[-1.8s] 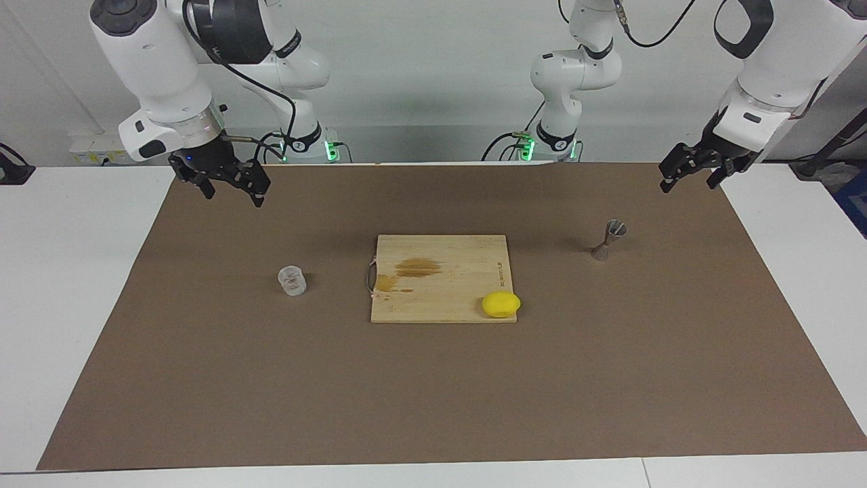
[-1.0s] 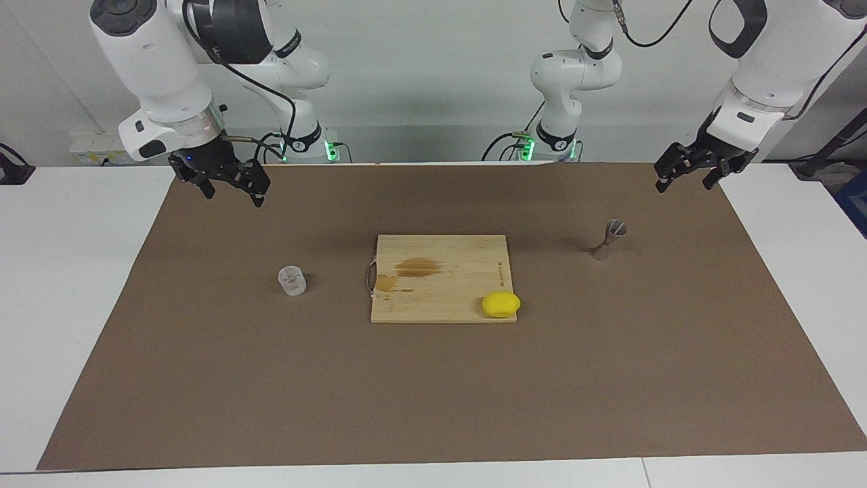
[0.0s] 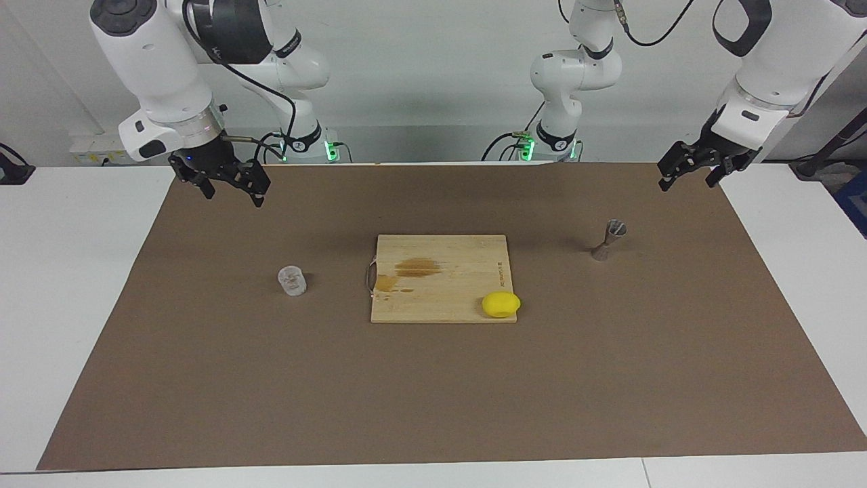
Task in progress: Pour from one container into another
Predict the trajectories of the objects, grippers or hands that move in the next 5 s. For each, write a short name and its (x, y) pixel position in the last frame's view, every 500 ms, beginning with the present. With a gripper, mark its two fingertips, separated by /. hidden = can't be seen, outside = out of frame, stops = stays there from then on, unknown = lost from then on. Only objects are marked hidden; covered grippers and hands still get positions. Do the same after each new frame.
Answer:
robot's left gripper: (666, 186)/(709, 182) (642, 197)/(687, 197) (678, 201)/(715, 215) (689, 218)/(714, 246) (684, 226)/(699, 262) (653, 227)/(663, 263) (632, 225)/(641, 257) (620, 222)/(629, 253) (612, 220)/(620, 251) stops

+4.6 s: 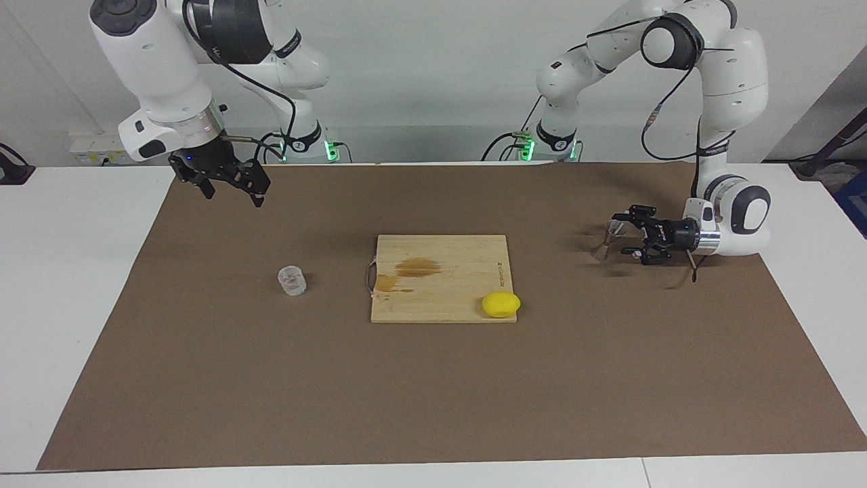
metal jigger: (608, 240) (608, 240) (608, 240) (608, 240) (604, 242) (577, 246) (538, 252) (499, 252) (442, 254) (420, 256) (420, 260)
robot's left gripper: (615, 219)/(624, 250) (611, 222)/(618, 246) (611, 225)/(616, 243) (611, 225)/(615, 243) (609, 226)/(613, 244) (584, 227)/(586, 246) (540, 238)/(542, 258) (494, 237)/(495, 258) (442, 238)/(444, 260) (413, 240)/(416, 258) (412, 242)/(416, 259)

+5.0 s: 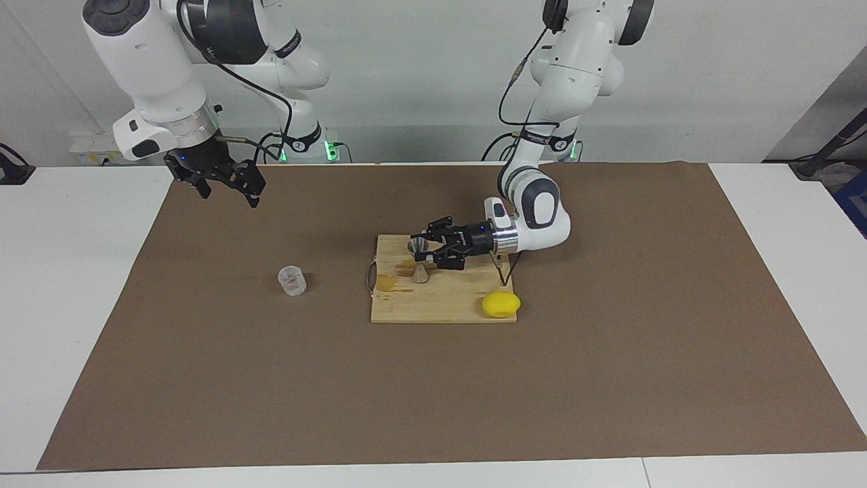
robot's left gripper: (412, 242)/(416, 259) (413, 242)/(418, 259) (415, 239)/(421, 262) (439, 240)/(451, 270) (501, 235)/(511, 263) (571, 232)/(576, 258) (646, 229)/(649, 257) (707, 207)/(722, 243) (701, 193)/(723, 230) (666, 157)/(699, 189) (651, 165)/(695, 175)
robot's right gripper: (208, 194)/(252, 204) (218, 205)/(250, 225) (236, 227)/(255, 253) (247, 253)/(252, 286) (260, 271)/(258, 305) (268, 271)/(263, 305) (272, 272)/(267, 304) (278, 278)/(273, 310) (286, 276)/(281, 308) (293, 272)/(288, 304) (296, 267)/(288, 300)

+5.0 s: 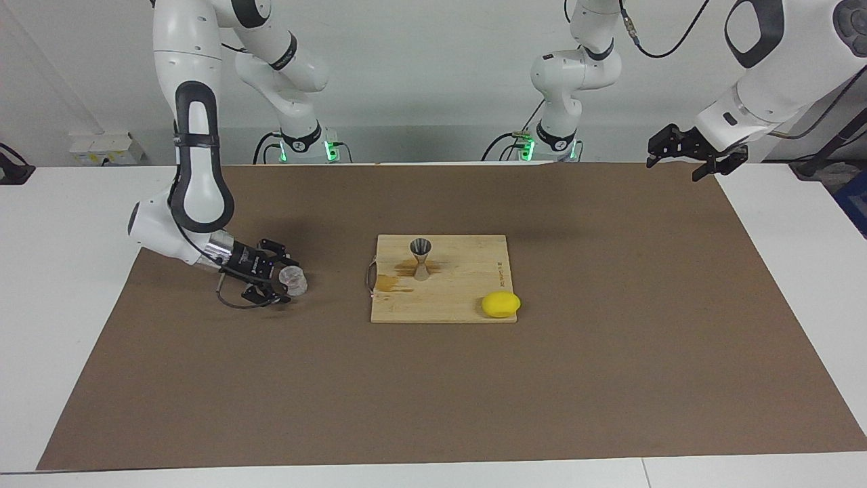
small clear cup: (291, 281) (293, 281) (293, 283) (305, 282) (348, 272) (384, 264) (402, 260) (402, 255) stops
robot's left gripper: (652, 164)/(694, 176) (670, 162)/(716, 165) (678, 162)/(725, 163) (682, 162)/(729, 161) (683, 163)/(730, 162) (680, 163)/(727, 163) (681, 163)/(728, 162) (682, 165)/(724, 158) (680, 165)/(723, 158) (681, 168)/(724, 161) (675, 169)/(717, 163)
robot's right gripper: (297, 268)/(289, 300) (297, 265)/(286, 299) (302, 271)/(293, 293) (310, 278)/(302, 296) (357, 268)/(354, 286) (391, 261)/(390, 280) (400, 258)/(401, 276) (394, 255)/(397, 272) (399, 248)/(405, 264) stops

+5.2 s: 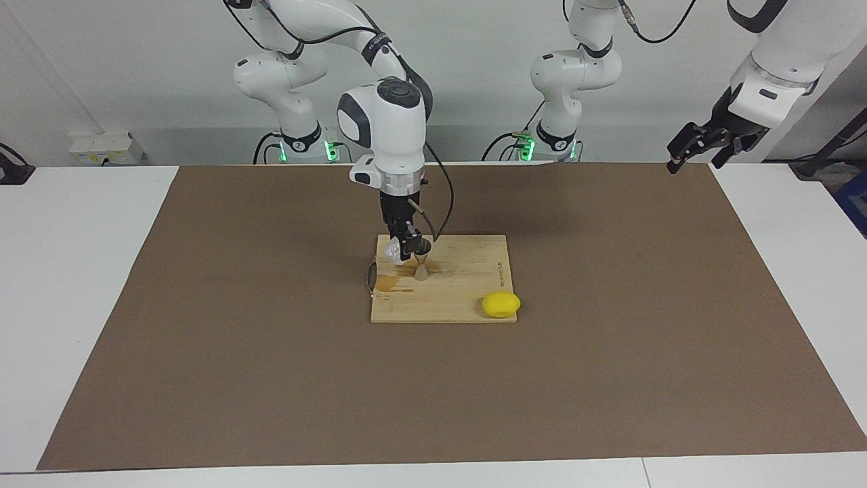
small clear cup: (400, 249) (398, 249) (397, 249) (364, 260) (328, 270) (290, 278) stops
robot's right gripper: (395, 245)/(404, 259) (396, 244)/(403, 259) (397, 244)/(400, 261) (362, 258)/(360, 277) (316, 267)/(314, 286) (293, 273)/(290, 290) (297, 272)/(295, 289) (291, 267)/(288, 296) (278, 258)/(275, 287) (280, 245)/(292, 269) (283, 233)/(313, 251)

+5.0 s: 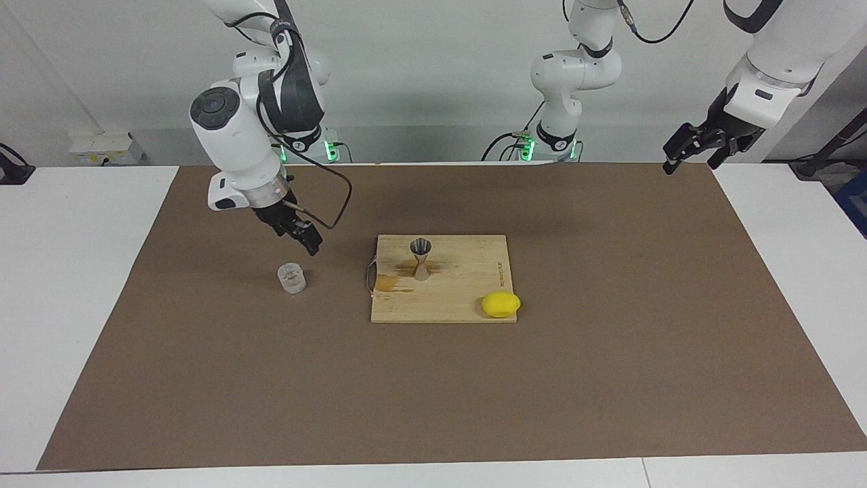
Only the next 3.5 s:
robot's right gripper: (285, 235)/(314, 253) (245, 218)/(286, 230) (234, 201)/(278, 212) (237, 198)/(280, 209) (236, 197)/(279, 208) (225, 193)/(269, 203) stops

